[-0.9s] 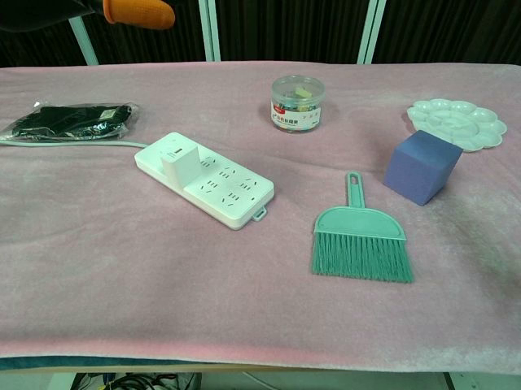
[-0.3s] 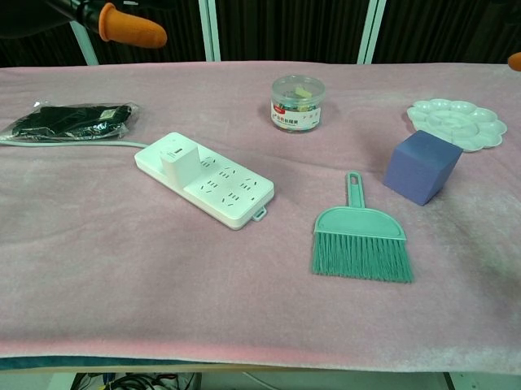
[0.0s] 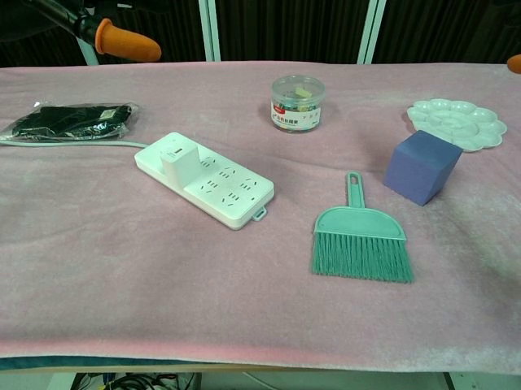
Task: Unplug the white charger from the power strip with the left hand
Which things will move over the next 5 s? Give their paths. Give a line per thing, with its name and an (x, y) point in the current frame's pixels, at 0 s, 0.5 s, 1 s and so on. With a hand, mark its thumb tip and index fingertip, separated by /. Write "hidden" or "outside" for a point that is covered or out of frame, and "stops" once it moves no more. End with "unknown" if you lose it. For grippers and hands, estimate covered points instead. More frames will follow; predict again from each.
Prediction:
left robot hand: (159, 54)/(167, 10) (138, 102)/(188, 22) (38, 132)/(103, 39) (22, 154)/(79, 59) (66, 185)/(120, 102) (120, 194)/(168, 120) (159, 194)/(200, 131) (171, 195)/(206, 149) (174, 191)/(203, 155) (175, 192)/(203, 158) (177, 192)/(207, 160)
right robot hand: (508, 63)/(509, 0) (504, 95)/(475, 14) (453, 181)/(400, 106) (342, 212)/(293, 149) (286, 216)/(241, 166) (258, 224)/(217, 179) (255, 232)/(213, 186) (256, 234)/(215, 188) (257, 234)/(215, 189) stops

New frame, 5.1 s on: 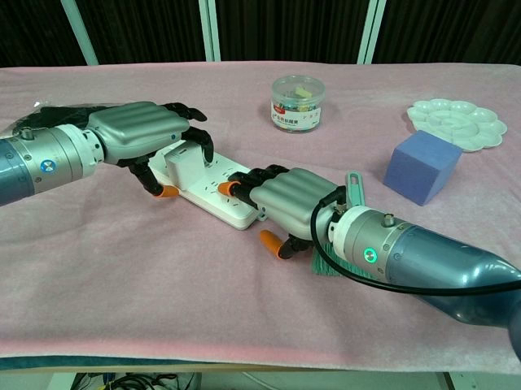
white charger: (185, 165) (187, 164) (189, 164) (190, 165) (188, 165) (189, 158) (188, 132) (97, 119) (13, 184) (50, 245) (67, 238)
left robot hand: (177, 192)/(208, 160) (181, 190)/(212, 158) (184, 191)/(211, 164) (185, 191)/(211, 165) (181, 189)/(207, 163) (183, 182)/(207, 154) (182, 156)/(207, 128) (87, 146)/(125, 119) (0, 210)/(36, 179) (0, 207)/(60, 151) outside
right robot hand: (261, 233)/(219, 188) (264, 233)/(221, 187) (265, 232)/(224, 186) (269, 233)/(226, 187) (269, 233)/(227, 186) (271, 232)/(229, 185) (274, 232)/(232, 185) (278, 211)/(241, 165) (321, 144)/(282, 71) (482, 64)/(480, 0) outside

